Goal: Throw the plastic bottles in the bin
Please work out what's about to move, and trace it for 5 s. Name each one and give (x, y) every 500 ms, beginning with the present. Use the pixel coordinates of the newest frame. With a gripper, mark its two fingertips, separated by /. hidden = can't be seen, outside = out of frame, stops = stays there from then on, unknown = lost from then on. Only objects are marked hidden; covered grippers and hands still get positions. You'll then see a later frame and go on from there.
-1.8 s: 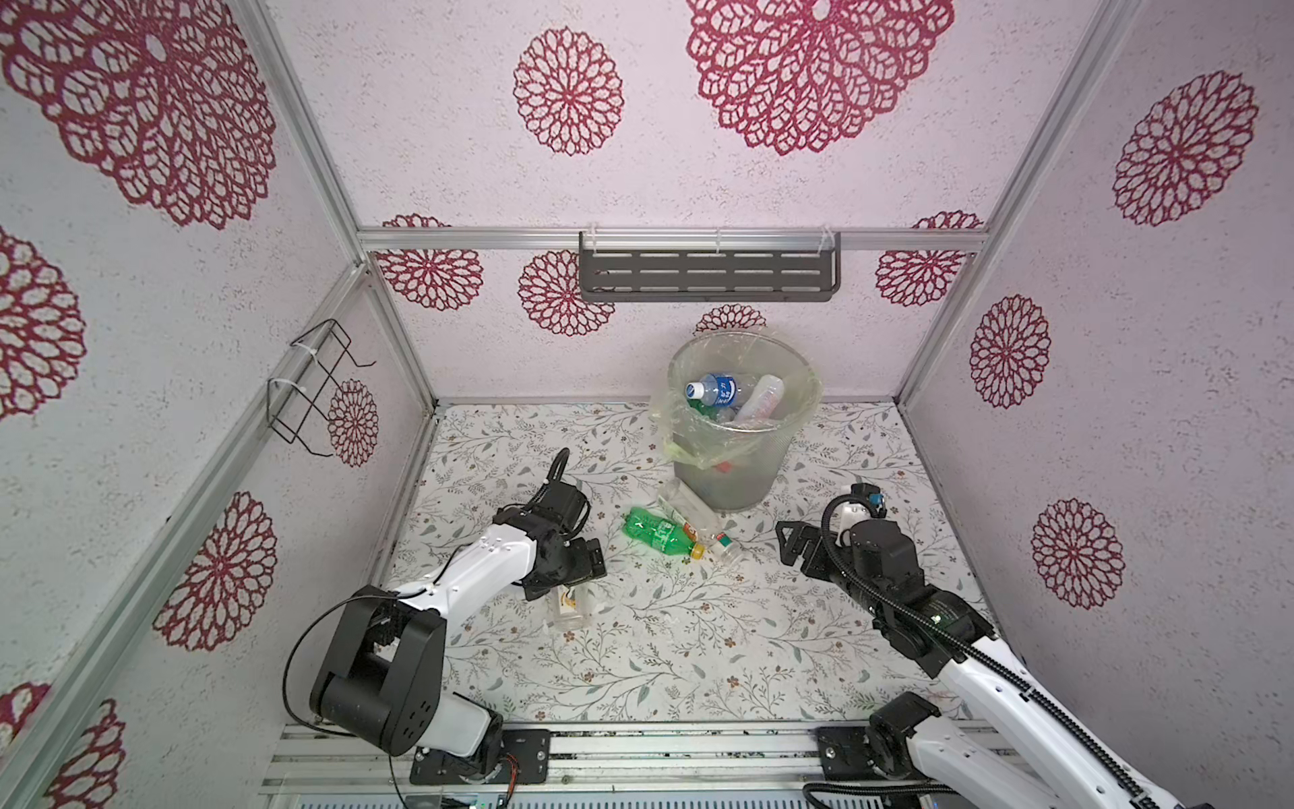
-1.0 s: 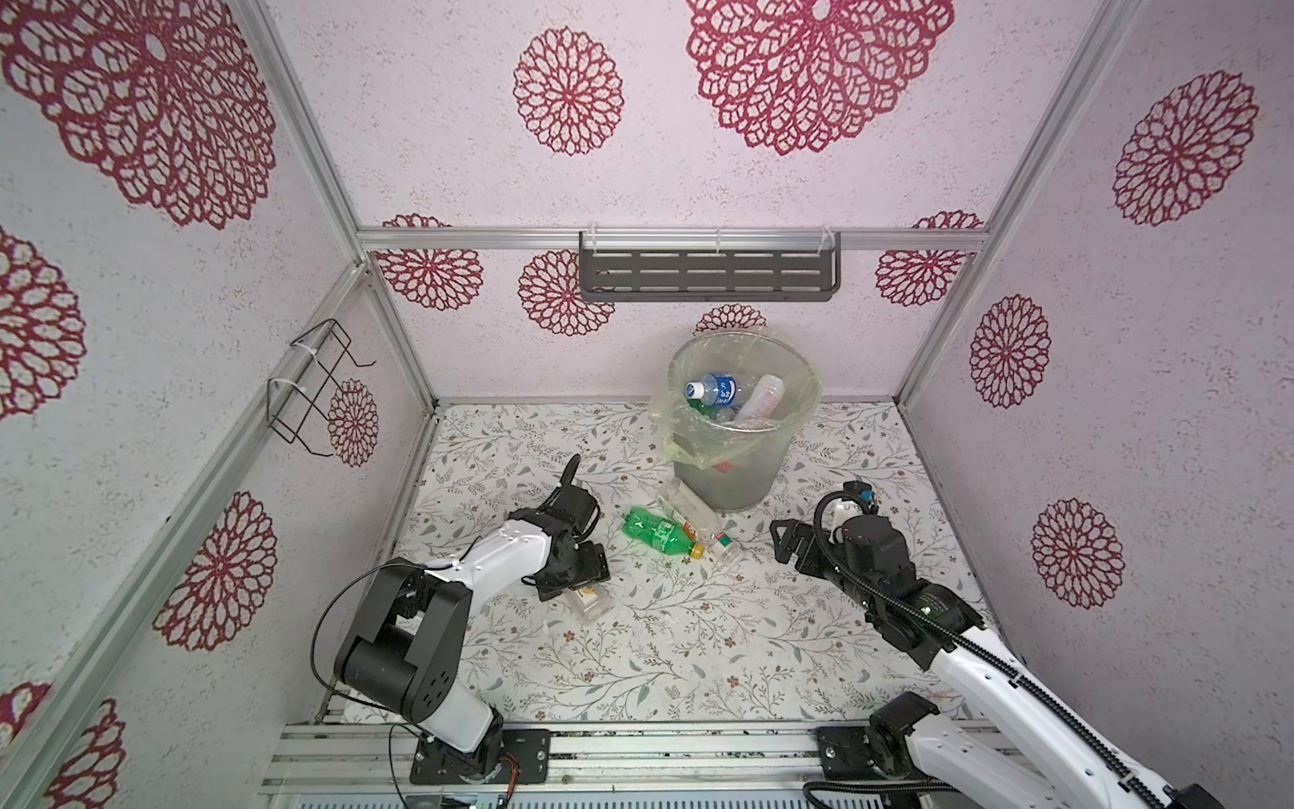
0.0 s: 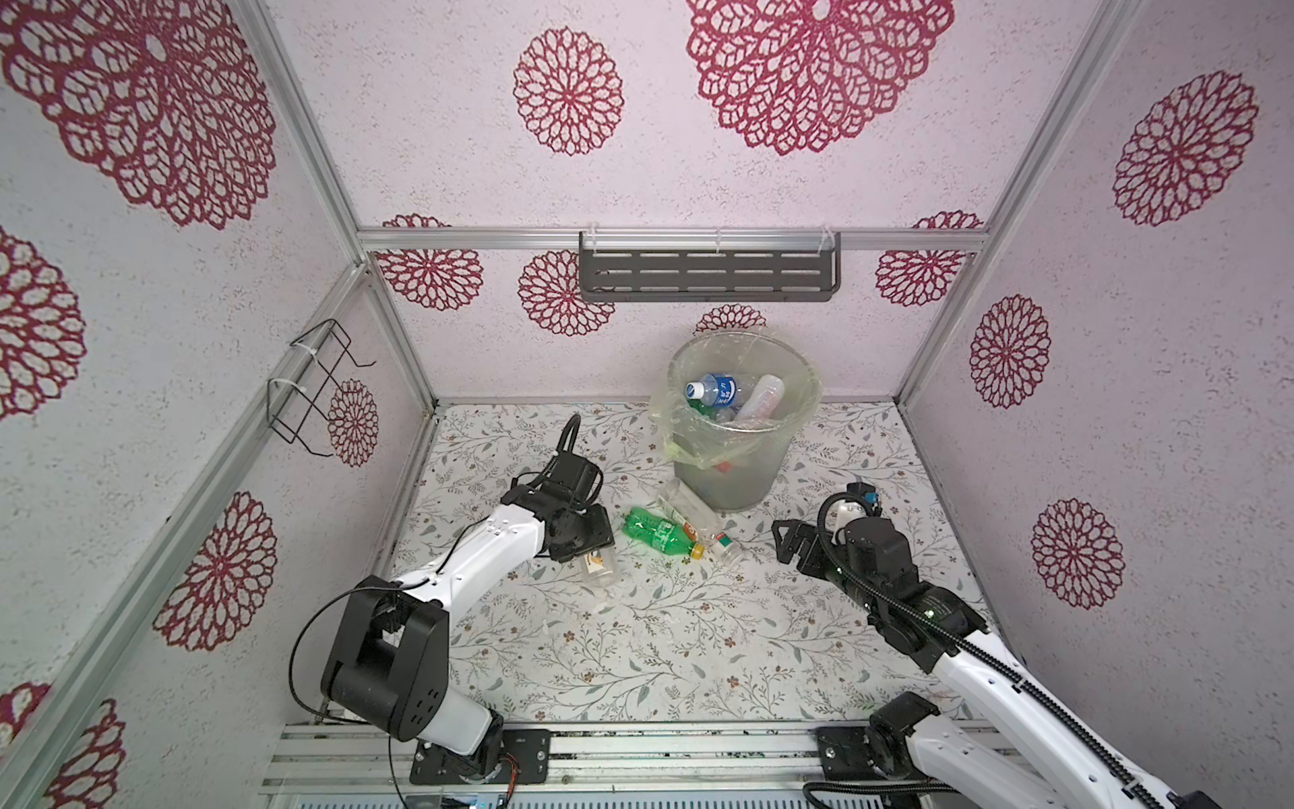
clear bottle with yellow label: (592, 550) (599, 498) (598, 447) (603, 388) (693, 375) (756, 390) stops
robot's left gripper: (583, 547)/(611, 537) (595, 492)/(620, 480) (599, 440)/(622, 425) (582, 411)/(603, 392) (675, 323)/(703, 296) (669, 306)/(703, 271) (591, 339)/(622, 306) (559, 399)/(590, 366) (541, 447)/(571, 412) (510, 479)/(537, 441) (497, 493)/(522, 453)
robot's right gripper: (774, 525)/(821, 540) (777, 531)/(824, 547) (778, 532)/(826, 549) (779, 534)/(827, 551) (783, 536)/(831, 554) (786, 535)/(834, 554) (784, 537)/(832, 556) (774, 542)/(821, 559) (740, 549)/(789, 557) (696, 534)/(746, 533) (660, 538)/(707, 527)

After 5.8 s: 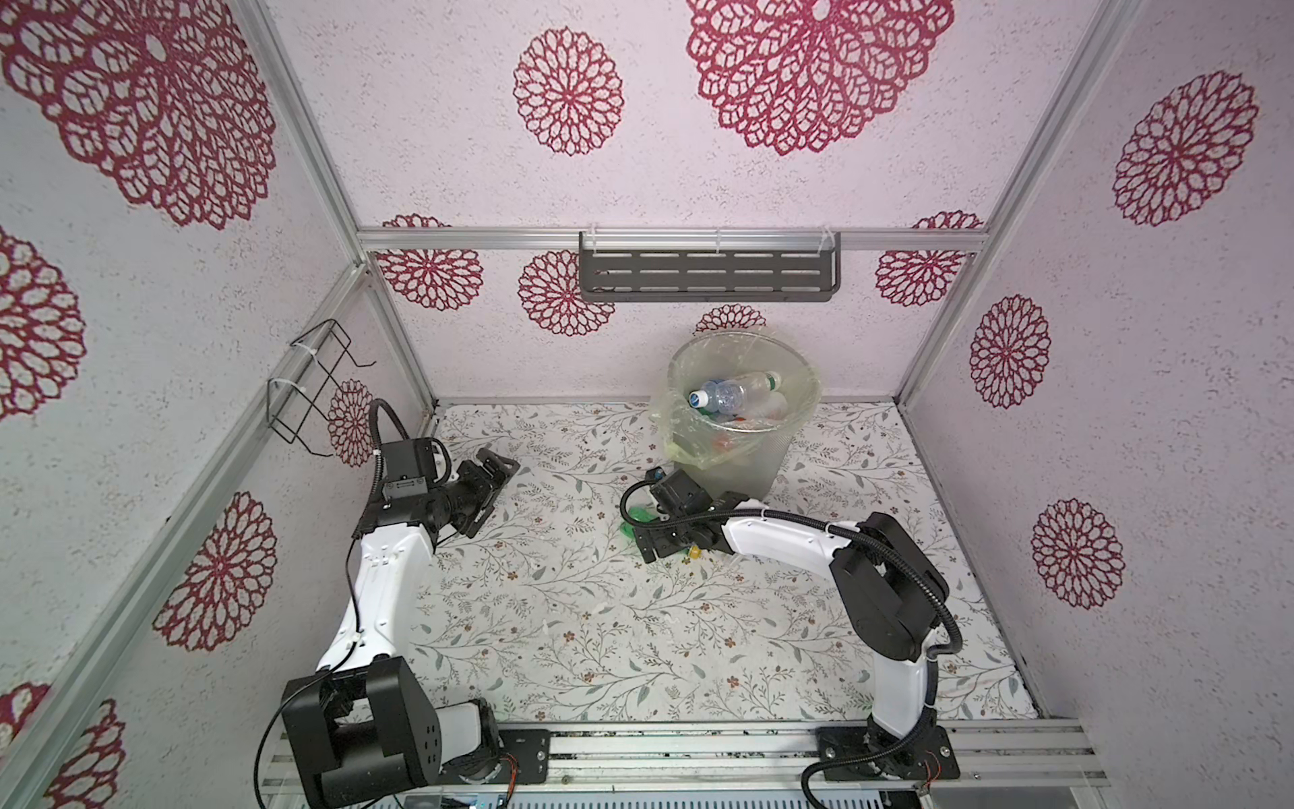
green bottle with yellow cap: (659, 534) (658, 534) (653, 535) (652, 542) (661, 545) (681, 532) (737, 504) (798, 475) (803, 378) (793, 390) (784, 398)
robot's left gripper: (492, 505)/(517, 465) (491, 508)/(515, 467) (492, 512)/(516, 472) (493, 514)/(517, 474) (493, 512)/(516, 471) (495, 509)/(517, 468) (504, 516)/(526, 475) (538, 521)/(563, 483) (572, 518)/(599, 482) (620, 517)/(652, 485) (652, 519)/(685, 487)
robot's right gripper: (639, 542)/(682, 524) (640, 550)/(681, 532) (642, 551)/(671, 537) (640, 559)/(666, 547) (646, 566)/(673, 557) (669, 558)/(697, 553) (721, 520)/(752, 519) (777, 508)/(811, 512) (775, 365)/(822, 378) (784, 383)/(843, 398) (816, 462)/(874, 479)

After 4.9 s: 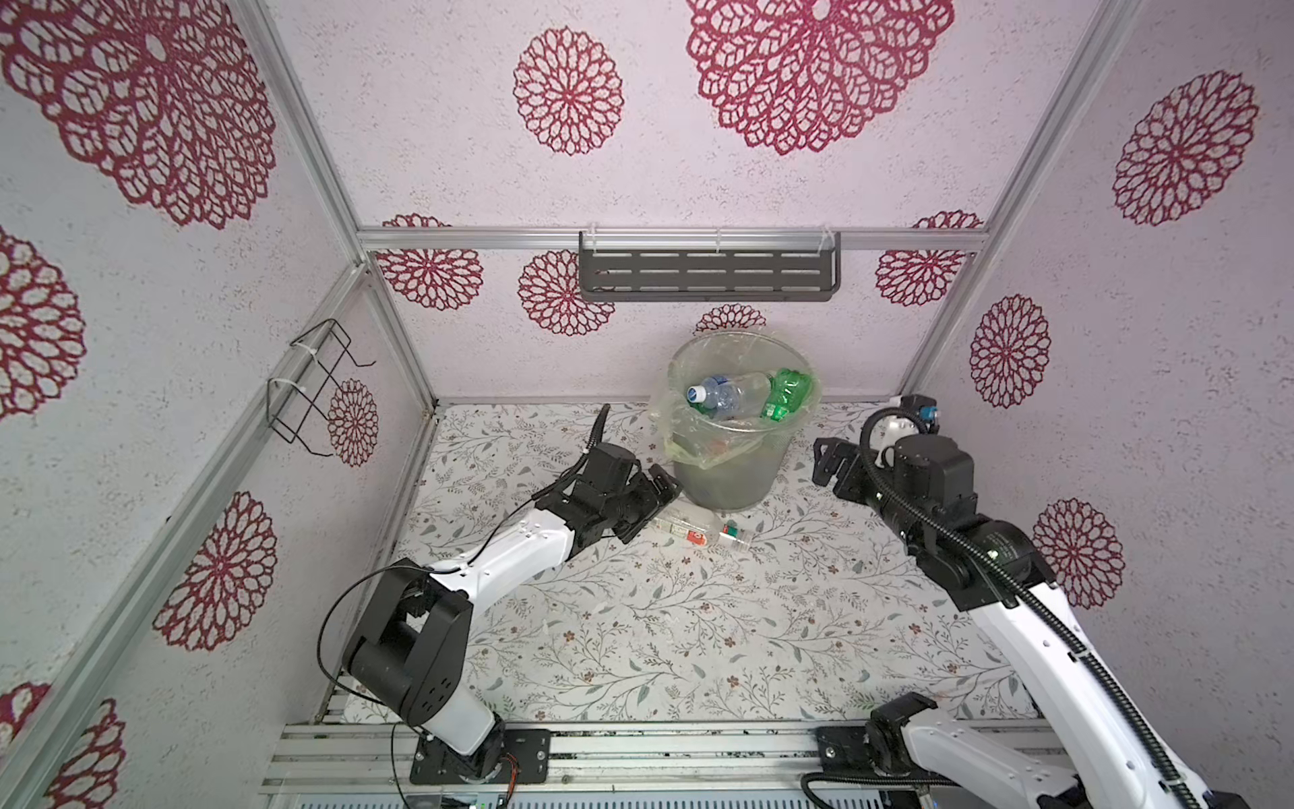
clear bottle with orange label and teal neck: (693, 524) (693, 524) (693, 524) (692, 522) (677, 524) (659, 520) (638, 498) (630, 473) (637, 453) stops
robot's left gripper: (648, 517)/(681, 486) (650, 527)/(680, 493) (652, 529)/(680, 493) (657, 529)/(681, 494) (657, 524)/(675, 499) (629, 517)/(647, 493) (606, 488)/(624, 466) (569, 464)/(584, 448) (561, 477)/(597, 448) (580, 458)/(611, 430) (619, 439)/(649, 413)
robot's right gripper: (817, 443)/(876, 460) (823, 495)/(879, 515) (826, 509)/(880, 532) (826, 515)/(880, 538) (826, 515)/(880, 538) (825, 520)/(878, 543) (820, 532)/(873, 554) (818, 536)/(871, 559) (816, 535)/(867, 560) stops

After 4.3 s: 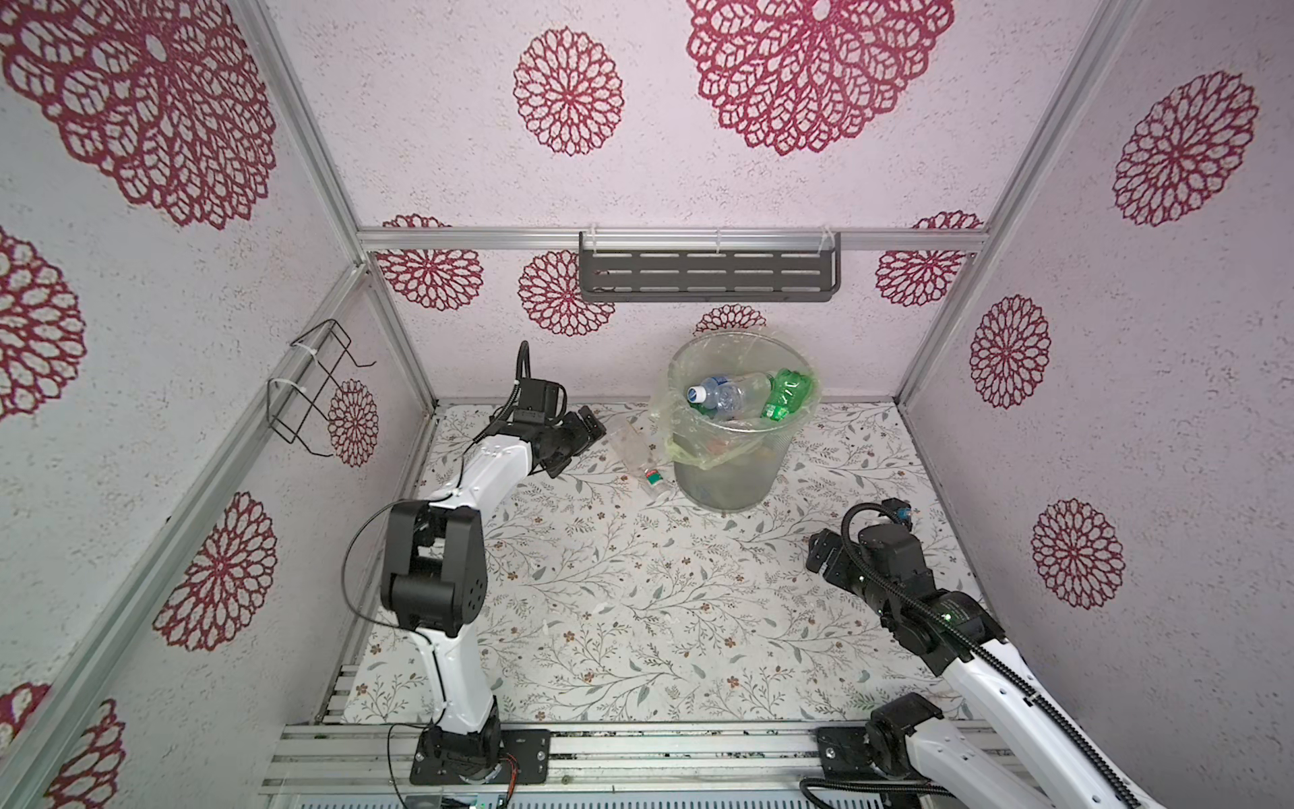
green bottle with yellow cap: (784, 398) (784, 398) (784, 398) (784, 398) (776, 398) (769, 397) (762, 403) (758, 413) stops
clear bottle with orange label and teal neck: (635, 453) (643, 455) (648, 456) (641, 451) (667, 422) (694, 393) (710, 373) stops
robot's left gripper: (572, 457)/(605, 428) (608, 445)/(637, 417) (624, 449)/(656, 424) (624, 455)/(640, 443) (589, 412)/(604, 396) (679, 335)/(696, 317) (679, 339)/(707, 302) (627, 309)/(657, 273) (520, 416)/(562, 388) (468, 502)/(516, 477) (438, 526)/(487, 502)
robot's right gripper: (811, 540)/(863, 563) (808, 539)/(860, 562) (807, 540)/(860, 562) (807, 538)/(859, 560) (810, 540)/(861, 562) (814, 544)/(865, 568) (815, 543)/(866, 567) (813, 543)/(864, 567) (807, 533)/(860, 553) (824, 523)/(882, 538) (849, 516)/(907, 535)

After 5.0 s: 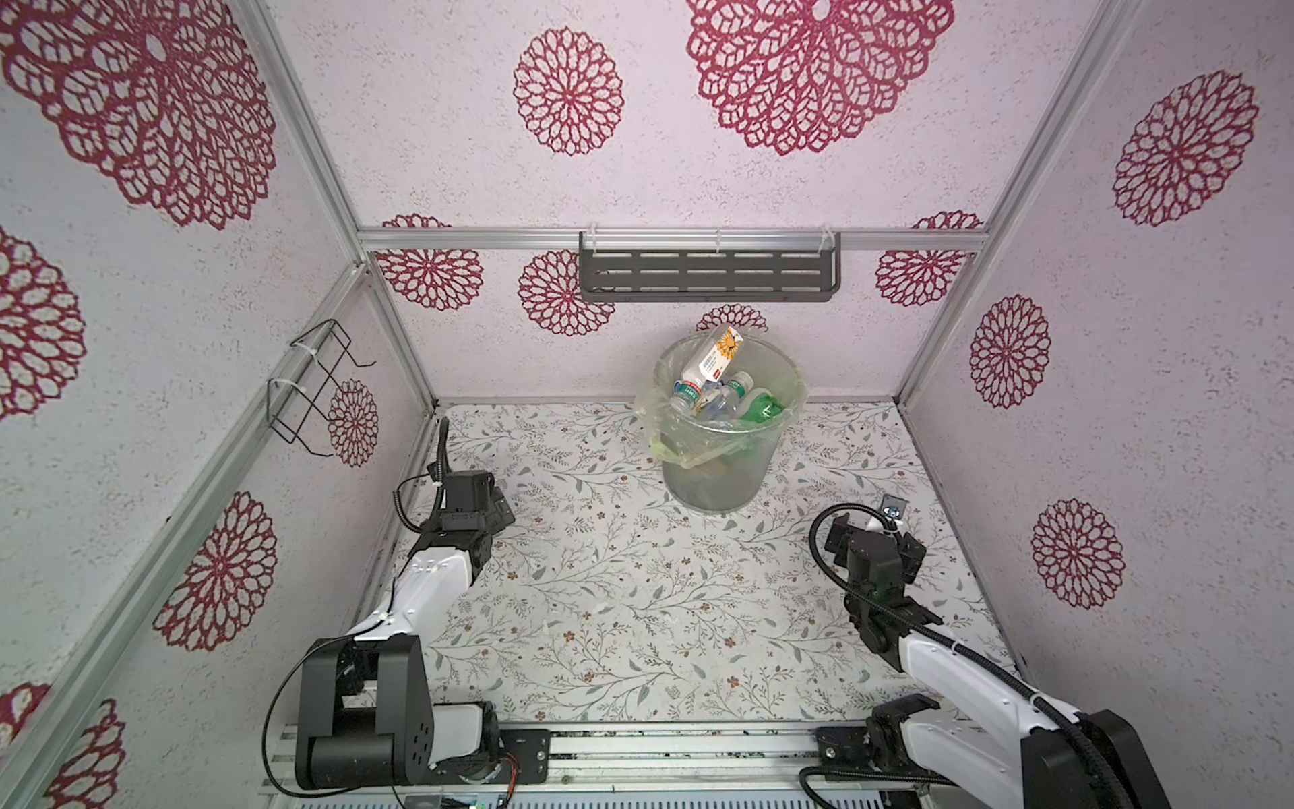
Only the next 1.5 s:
robot's left gripper: (441, 526)/(490, 502) (429, 531)/(478, 509) (438, 498)/(487, 483) (442, 501)/(491, 487)

